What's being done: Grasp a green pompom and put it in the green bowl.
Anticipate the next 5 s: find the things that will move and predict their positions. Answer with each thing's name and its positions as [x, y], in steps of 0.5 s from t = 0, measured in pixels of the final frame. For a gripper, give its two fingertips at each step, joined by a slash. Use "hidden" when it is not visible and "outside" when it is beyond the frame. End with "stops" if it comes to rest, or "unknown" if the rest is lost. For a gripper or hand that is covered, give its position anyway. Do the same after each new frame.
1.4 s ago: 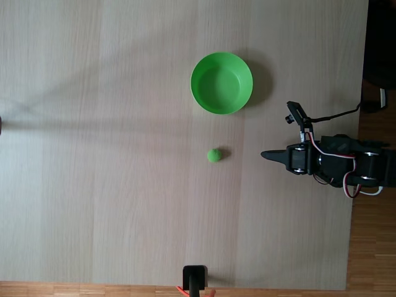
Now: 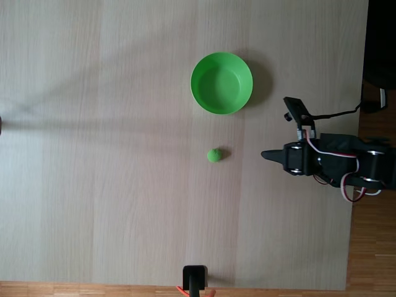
gripper: [263, 152]/[263, 152] [231, 151]/[229, 152] [224, 169]/[205, 174] [228, 156]/[206, 159] [227, 156]/[205, 159] [227, 152]/[206, 154] [226, 151]/[204, 152] [226, 152]/[205, 153] [226, 152]/[205, 153] [222, 151]/[219, 151] [216, 147]/[215, 147]

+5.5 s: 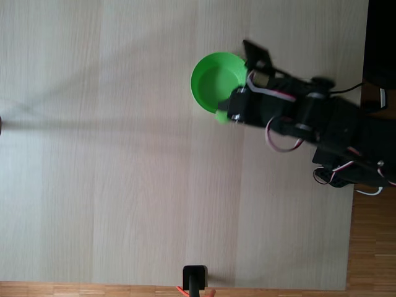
green pompom: [223, 115] [236, 87] [219, 92] [214, 84] [210, 78] stops
gripper: [222, 106]/[220, 106] [236, 76]/[235, 76] [237, 74]/[218, 66] [238, 99]/[216, 94] [257, 142]/[241, 145] [269, 152]/[269, 152] [268, 157]/[268, 157] [263, 156]/[263, 156] stops

